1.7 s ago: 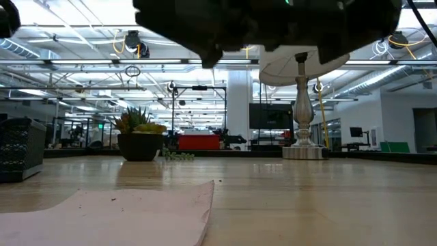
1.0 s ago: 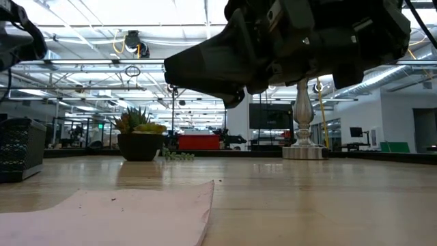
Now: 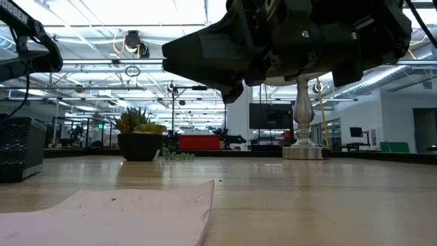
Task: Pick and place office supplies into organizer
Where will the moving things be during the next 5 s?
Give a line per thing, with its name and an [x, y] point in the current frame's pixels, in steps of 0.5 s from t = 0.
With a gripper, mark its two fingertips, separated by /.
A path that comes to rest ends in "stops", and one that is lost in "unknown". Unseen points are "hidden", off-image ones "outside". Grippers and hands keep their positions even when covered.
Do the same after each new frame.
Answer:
pink sticky note pad: [106, 222] [106, 222] [106, 222] [106, 222] [106, 222] [106, 222] [104, 222] [97, 223] stops
robot's right gripper: [166, 52]/[167, 63] [166, 50]/[167, 62] [166, 50]/[167, 62] [166, 50]/[167, 62] [173, 54]/[172, 70] [223, 84]/[230, 118] [249, 162]/[263, 182] [218, 158]/[230, 176] [223, 163]/[235, 184] [173, 152]/[186, 173] [196, 190]/[204, 200]

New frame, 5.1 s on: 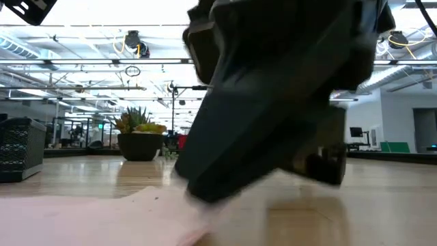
pink sticky note pad: [96, 223] [127, 209] [158, 195] [221, 175] [279, 174] [279, 174] [279, 174] [279, 174] [277, 174] [272, 174] [264, 175]
robot's right gripper: [194, 158]/[201, 170] [167, 122]/[171, 129] [238, 226]/[238, 226] [276, 161]/[276, 161] [297, 125]/[298, 126] [297, 161]/[310, 165] [284, 143]/[298, 163] [288, 142]/[301, 168] [292, 142]/[299, 160] [285, 144]/[291, 158] [273, 162]/[283, 182]

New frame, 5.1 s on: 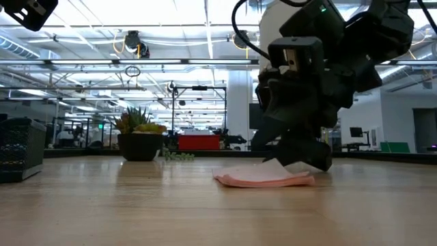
pink sticky note pad: [263, 175] [249, 176] [172, 103] [86, 50] [24, 41] [34, 68] [24, 81] [10, 90] [7, 154] [5, 166] [5, 166]
robot's right gripper: [279, 165]/[287, 183] [310, 182]/[310, 183] [211, 95]/[211, 95] [153, 23]/[153, 23] [82, 40]/[82, 40] [93, 70]/[93, 70] [53, 85]/[53, 85] [47, 76]/[48, 78] [40, 57]/[52, 80] outside outside/[188, 0]

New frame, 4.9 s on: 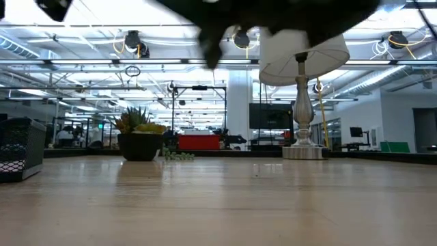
robot's left gripper: outside outside [121, 42]/[113, 31] [99, 39]/[90, 28] [105, 60]/[98, 52] [107, 69]/[100, 62] stops
robot's right gripper: outside outside outside outside [377, 11]/[364, 20] [377, 19]/[364, 27] stops

